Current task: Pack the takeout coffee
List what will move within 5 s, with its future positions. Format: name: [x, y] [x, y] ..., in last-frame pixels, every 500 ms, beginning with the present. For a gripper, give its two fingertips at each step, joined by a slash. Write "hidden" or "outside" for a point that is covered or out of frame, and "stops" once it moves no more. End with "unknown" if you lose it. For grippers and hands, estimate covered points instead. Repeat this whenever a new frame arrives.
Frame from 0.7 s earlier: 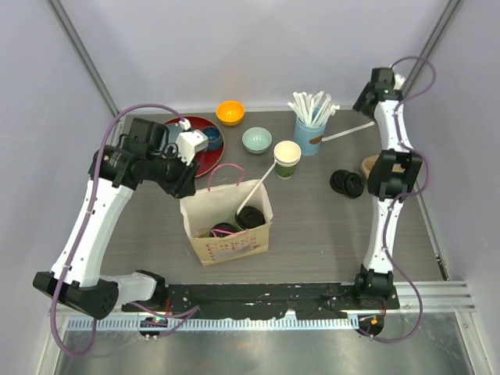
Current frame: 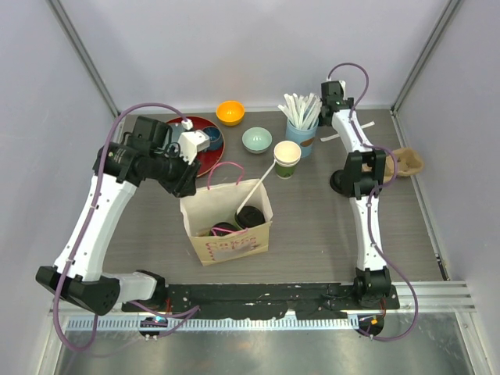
white paper-wrapped straw: [348, 131] [346, 135] [343, 133] [337, 101] [318, 70] [231, 130] [198, 161] [201, 171] [208, 192] [211, 212] [213, 225]
robot's left gripper: [189, 186]/[196, 192] [189, 186]/[195, 192] [188, 185]/[194, 191] [186, 184]/[193, 191] [179, 168]/[190, 177] [177, 133]/[200, 159] [186, 129]/[196, 136] [202, 152]/[203, 153] [217, 177]/[218, 177] [209, 164]/[226, 190] [136, 142]/[167, 144]
robot's right gripper: [327, 125]/[347, 124] [335, 136]/[349, 138] [339, 154]/[339, 154] [333, 147]/[333, 147] [318, 95]/[318, 95] [241, 154]/[241, 154] [211, 177]/[211, 177] [210, 185]/[218, 164] [247, 169]/[264, 143] [257, 138]/[286, 120] [362, 120]/[390, 128]

